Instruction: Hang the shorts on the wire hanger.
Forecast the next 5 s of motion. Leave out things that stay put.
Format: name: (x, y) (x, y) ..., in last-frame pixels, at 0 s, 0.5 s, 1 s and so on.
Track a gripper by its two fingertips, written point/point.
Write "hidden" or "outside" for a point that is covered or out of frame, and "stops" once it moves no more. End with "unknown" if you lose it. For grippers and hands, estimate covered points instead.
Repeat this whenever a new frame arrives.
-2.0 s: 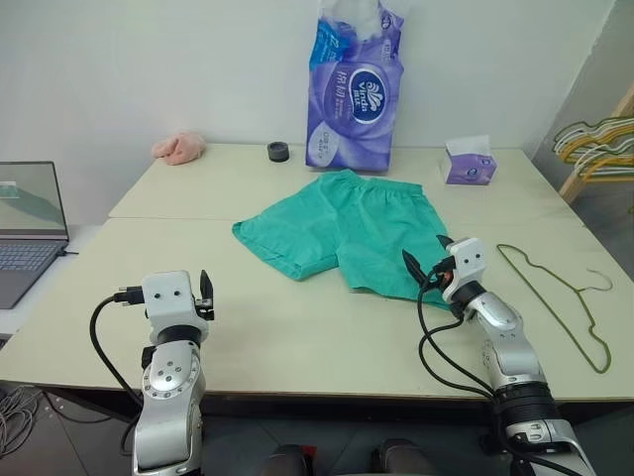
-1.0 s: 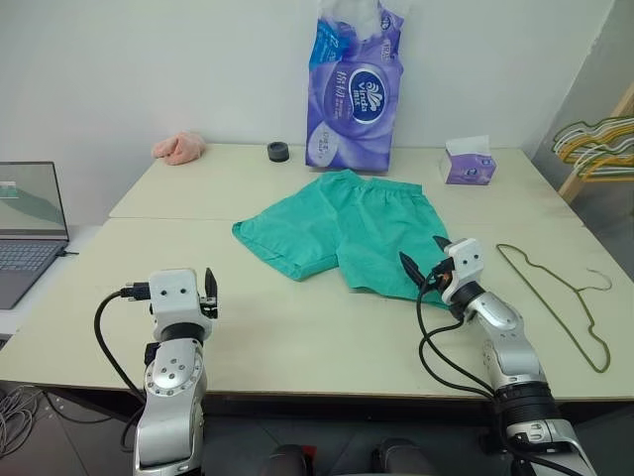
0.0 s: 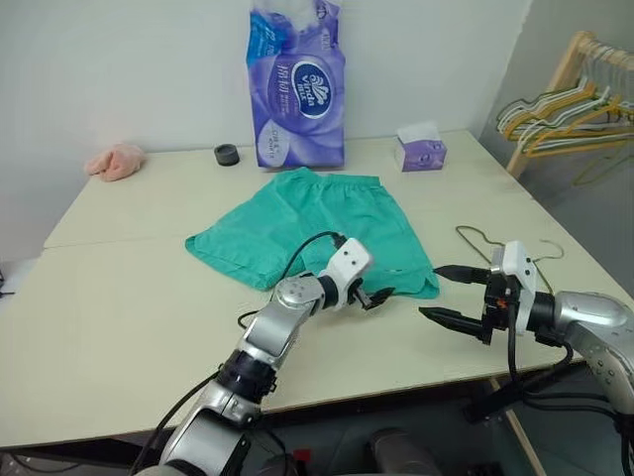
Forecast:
turquoise shorts: (319, 233) (304, 232) (289, 258) (276, 284) (271, 279) (280, 278) (279, 279) (271, 280) (266, 278) (263, 275) (263, 263)
green wire hanger: (518, 271) (498, 260) (495, 258) (513, 265) (527, 270) (533, 275) (533, 275) (526, 271) (521, 270) stops
left gripper: (394, 289)/(357, 266) (390, 297)/(366, 277) (339, 322)/(335, 318) (274, 364)/(267, 353) (260, 371)/(247, 346) (298, 370)/(278, 330) (335, 369)/(312, 332) (308, 386)/(291, 346) (285, 364)/(268, 337) (275, 343)/(267, 338) (298, 303)/(291, 297)
right gripper: (418, 308)/(433, 271) (421, 308)/(438, 270) (411, 300)/(425, 261) (395, 302)/(404, 260) (384, 302)/(392, 259) (387, 311)/(392, 266) (386, 313)/(390, 268) (377, 306)/(377, 262) (358, 289)/(348, 253) (344, 280)/(341, 276) (333, 247)/(331, 242)

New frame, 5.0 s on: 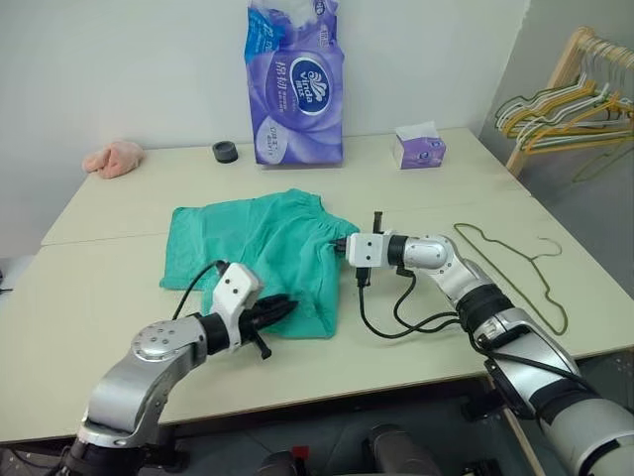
turquoise shorts: (263, 263) (282, 253) (281, 258) (286, 256) (313, 263) (321, 297) (317, 309) (318, 312) (323, 316) (309, 321) (298, 325)
green wire hanger: (517, 270) (517, 270) (499, 261) (502, 262) (502, 261) (498, 259) (510, 266) (511, 266) (520, 270) (497, 261) (480, 255)
left gripper: (298, 303)/(291, 297) (331, 317)/(309, 287) (333, 321)/(317, 299) (319, 307)/(314, 303) (281, 312)/(276, 307) (251, 368)/(247, 362) (241, 395)/(237, 388) (260, 395)/(250, 352) (310, 287)/(290, 259) (330, 292)/(314, 260) (346, 296)/(332, 262)
right gripper: (333, 247)/(331, 242) (380, 229)/(379, 224) (376, 238)/(374, 233) (384, 241)/(382, 237) (411, 280)/(410, 276) (408, 352)/(408, 346) (405, 363)/(404, 357) (401, 362)/(379, 300) (466, 232)/(502, 220) (485, 248)/(518, 239) (500, 261)/(521, 258)

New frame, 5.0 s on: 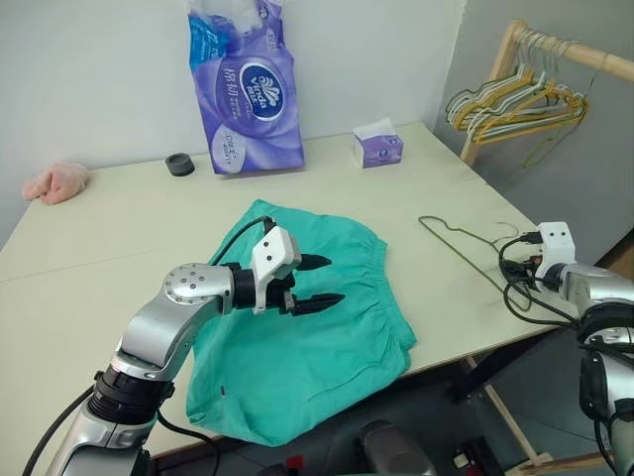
green wire hanger: (480, 255) (476, 254) (445, 229) (375, 220) (321, 242) (319, 248) (315, 252) (313, 252) (311, 250) (324, 274) (336, 276)
left gripper: (346, 296)/(332, 262) (332, 287)/(316, 254) (285, 250)/(258, 224) (283, 251)/(258, 227) (294, 292)/(278, 263) (295, 293)/(275, 269) (294, 317)/(277, 288) (293, 302)/(288, 295) (289, 305)/(285, 299) (280, 316)/(276, 310) (286, 314)/(283, 308)
right gripper: (500, 261)/(521, 258) (494, 265)/(498, 260) (468, 225)/(471, 221) (406, 206)/(407, 201) (356, 214)/(357, 208) (353, 218)/(354, 213) (349, 221)/(350, 216) (346, 222)/(347, 217) (357, 257)/(354, 230) (390, 294)/(386, 244) (378, 297)/(374, 274)

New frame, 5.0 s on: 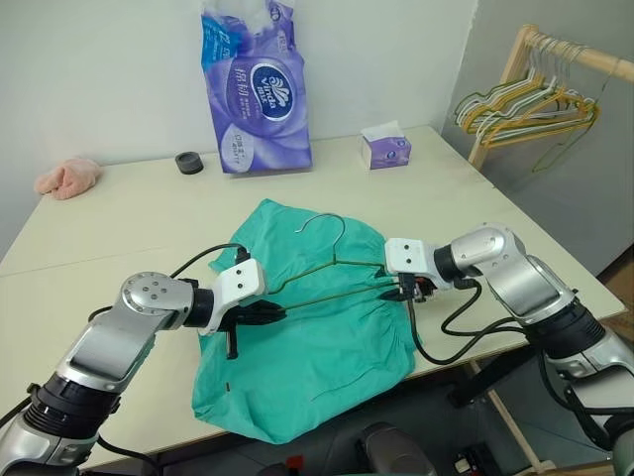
turquoise shorts: (302, 324) (302, 324) (302, 324) (300, 324) (300, 324) (301, 322) (300, 322) (307, 307) (302, 311) (297, 318) (295, 320)
green wire hanger: (336, 276) (339, 279) (365, 263) (455, 276) (466, 279) (434, 265) (405, 263) (388, 225) (355, 230) (334, 252) (327, 261)
left gripper: (286, 314)/(283, 308) (289, 313)/(285, 307) (275, 265)/(263, 250) (270, 279)/(259, 263) (273, 284)/(263, 269) (271, 287)/(262, 271) (269, 285)/(260, 270) (266, 276)/(254, 261) (276, 224)/(252, 184) (291, 264)/(282, 219) (291, 281)/(269, 239)
right gripper: (378, 297)/(374, 274) (379, 294)/(380, 288) (400, 294)/(402, 289) (474, 331)/(476, 326) (480, 337)/(483, 333) (448, 322)/(451, 317) (415, 320)/(418, 315) (399, 281)/(400, 276) (384, 278)/(386, 273) (378, 281)/(380, 275) (371, 280)/(372, 274)

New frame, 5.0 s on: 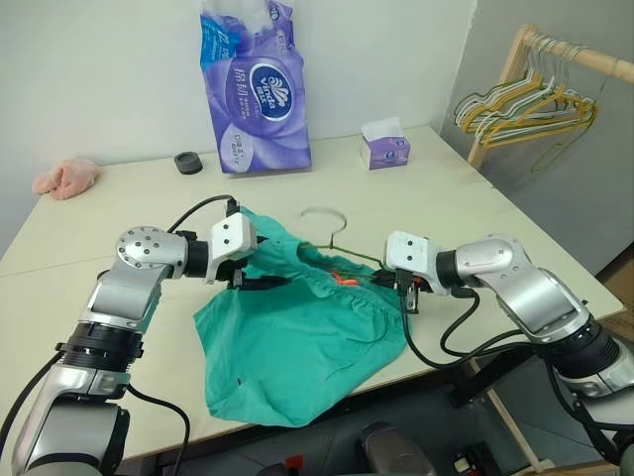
turquoise shorts: (295, 320) (295, 321) (298, 323) (297, 323) (299, 322) (306, 321) (312, 320) (311, 326) (319, 324) stops
green wire hanger: (327, 261) (327, 252) (337, 257) (333, 250) (330, 251) (327, 258) (321, 264) (318, 278) (324, 286) (326, 289) (328, 289)
left gripper: (291, 281)/(269, 239) (288, 277)/(283, 273) (295, 285)/(290, 281) (291, 283)/(286, 279) (288, 287)/(283, 283) (284, 297)/(279, 293) (276, 304)/(271, 300) (266, 313)/(262, 309) (274, 312)/(269, 308) stops
right gripper: (371, 280)/(372, 274) (375, 273)/(377, 267) (387, 298)/(384, 269) (398, 321)/(408, 290) (397, 321)/(411, 296) (403, 301)/(412, 288) (410, 287)/(414, 283) (407, 286)/(411, 281) (374, 289)/(376, 283) (393, 313)/(394, 273) (379, 308)/(383, 293)

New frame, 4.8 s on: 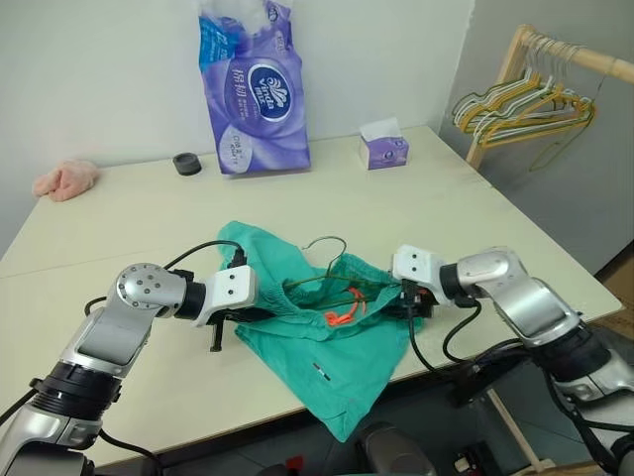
turquoise shorts: (321, 325) (321, 325) (324, 323) (329, 323) (334, 324) (338, 325) (336, 326) (352, 315) (423, 312) (522, 305) (575, 273)
green wire hanger: (327, 289) (330, 291) (338, 284) (347, 280) (356, 280) (364, 279) (363, 277) (397, 260) (493, 268) hidden hidden
left gripper: (275, 315)/(270, 311) (278, 316)/(273, 312) (274, 305)/(265, 286) (270, 302)/(259, 269) (263, 293)/(256, 271) (258, 276)/(257, 268) (269, 287)/(260, 264) (288, 289)/(275, 259) (350, 299)/(341, 261) (410, 291)/(403, 250) (451, 260)/(440, 218)
right gripper: (380, 310)/(385, 292) (376, 305)/(378, 295) (382, 300)/(384, 294) (393, 301)/(395, 296) (399, 308)/(402, 303) (402, 314)/(405, 310) (399, 313)/(402, 309) (419, 306)/(422, 302) (498, 323)/(501, 319) outside outside

